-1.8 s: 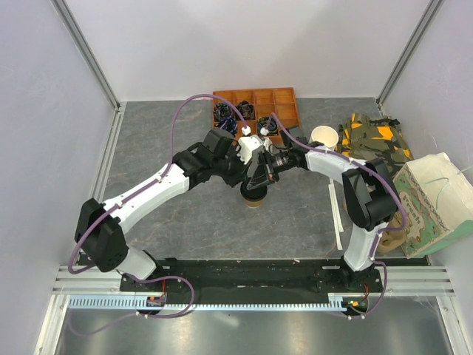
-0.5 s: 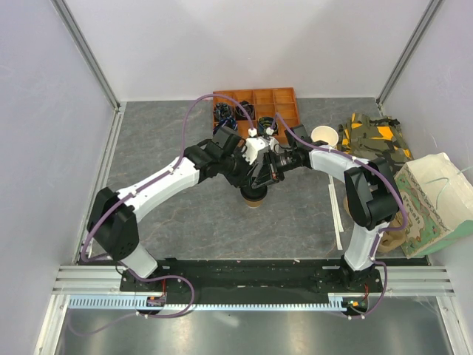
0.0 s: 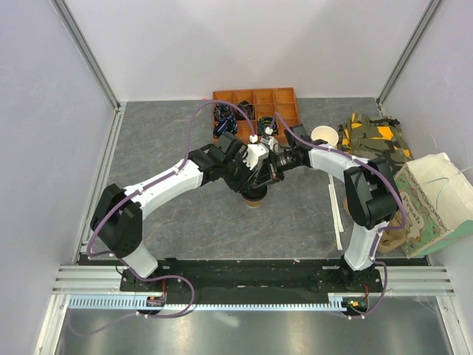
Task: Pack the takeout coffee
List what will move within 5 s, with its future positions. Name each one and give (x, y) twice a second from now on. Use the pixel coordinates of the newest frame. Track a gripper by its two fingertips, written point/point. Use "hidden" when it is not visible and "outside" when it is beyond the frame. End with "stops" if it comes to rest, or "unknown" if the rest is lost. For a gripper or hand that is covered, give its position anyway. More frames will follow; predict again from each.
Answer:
robot's left gripper: (246, 185)/(250, 189) (249, 184)/(253, 188) (254, 189)/(256, 189) (253, 191)/(255, 190) (253, 191)/(254, 190) (251, 189)/(252, 189) (251, 189)/(252, 189) (251, 189)/(252, 189) (251, 190)/(252, 189) (251, 189)/(251, 188) (249, 182)/(253, 179)
robot's right gripper: (253, 186)/(253, 186) (259, 182)/(260, 182) (267, 188)/(267, 187) (261, 193)/(262, 193) (258, 191)/(259, 191) (255, 191)/(255, 191) (258, 185)/(259, 185) (263, 200)/(264, 200) (259, 189)/(260, 188) (262, 200)/(263, 199) (263, 189)/(265, 187)

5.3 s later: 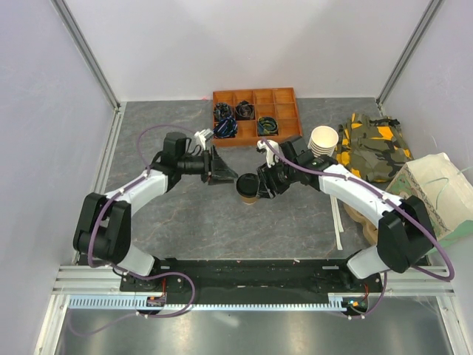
coffee cup with black lid: (248, 189) (243, 182) (232, 167) (222, 158) (214, 155) stops
robot's left gripper: (234, 181)/(238, 177) (215, 185)/(220, 178) (195, 177)/(199, 169) (186, 176)/(190, 168) (185, 176)/(190, 167) (175, 161)/(185, 155) (169, 160)/(183, 161) (171, 161)/(184, 163) (173, 165)/(185, 167) stops
robot's right gripper: (258, 196)/(266, 190) (255, 203)/(262, 197) (239, 184)/(245, 177) (225, 173)/(231, 166) (226, 170)/(234, 161) (262, 134)/(276, 115) (358, 137)/(392, 124) (383, 173)/(410, 155) (401, 184)/(427, 166) (412, 191)/(423, 183) (424, 183)/(424, 183)

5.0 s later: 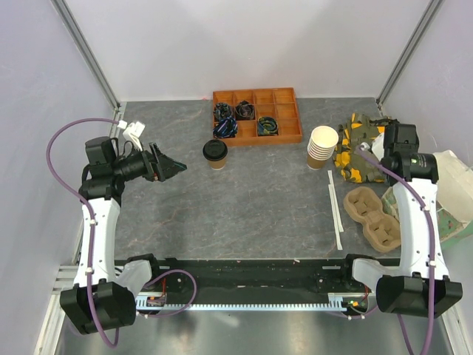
green and cream paper bag: (435, 201) (452, 154) (342, 102) (298, 125) (270, 142) (266, 143) stops
robot's left gripper: (174, 164)/(185, 166) (175, 165)/(186, 166) (174, 163)/(185, 162) (158, 153)/(172, 150) (158, 153)/(171, 149) (159, 154)/(172, 149) (159, 154)/(172, 150) (162, 156)/(174, 152) (170, 167)/(179, 164) (173, 167)/(182, 165) (174, 167)/(183, 165)
robot's right gripper: (424, 183)/(424, 183) (436, 138)/(436, 138) (322, 108)/(322, 108) (264, 145)/(264, 145) (258, 156)/(258, 156) (255, 153)/(254, 144) (249, 143)/(252, 117) (315, 127)/(338, 103) (361, 185)/(386, 171) (389, 211)/(400, 206) (390, 216)/(396, 213)

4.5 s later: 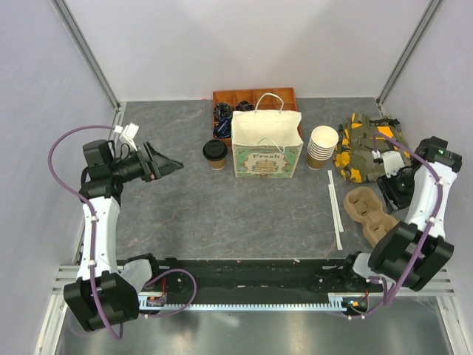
brown cardboard cup carrier: (374, 218) (374, 218) (374, 218) (374, 218) (374, 218) (374, 215) (373, 212) (371, 211) (363, 212) (359, 212) (356, 212)
robot's left gripper: (173, 167)/(182, 165) (175, 167)/(183, 165) (175, 167)/(184, 166) (176, 167)/(185, 166) (176, 167)/(185, 165) (176, 167)/(185, 165) (177, 166)/(185, 165) (212, 156)/(219, 170) (290, 199)/(284, 221) (314, 211)/(309, 222) (340, 218)/(336, 225)
robot's right gripper: (388, 212)/(399, 207) (390, 217)/(396, 213) (390, 218)/(394, 214) (390, 216)/(395, 213) (389, 219)/(392, 216) (390, 217)/(390, 217) (393, 210)/(393, 210) (388, 211)/(388, 211) (380, 214)/(380, 214) (373, 214)/(373, 214) (371, 213)/(371, 213)

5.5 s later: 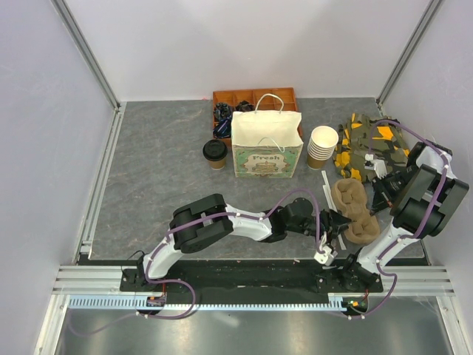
robot's left gripper: (352, 223)/(349, 228) (351, 224)/(348, 227) (349, 224)/(346, 227) (353, 222)/(350, 225) (354, 222)/(351, 225) (352, 223)/(349, 226) (351, 224)/(348, 226) (353, 222)/(351, 224) (356, 221)/(353, 223) (351, 222)/(347, 226) (340, 223)/(336, 226)

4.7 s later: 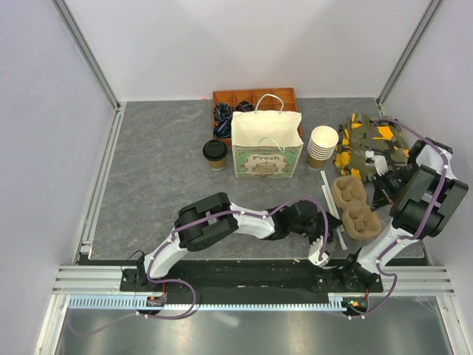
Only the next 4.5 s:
robot's left gripper: (342, 224)/(338, 227) (340, 222)/(335, 226) (348, 217)/(343, 221) (343, 218)/(339, 222) (310, 211)/(306, 220) (267, 219)/(266, 231) (261, 218)/(261, 230) stops
robot's right gripper: (372, 209)/(372, 209) (372, 209)/(372, 209) (371, 209)/(371, 209) (374, 196)/(381, 193) (352, 187)/(358, 182) (340, 207)/(343, 203) (343, 203)/(346, 200) stops

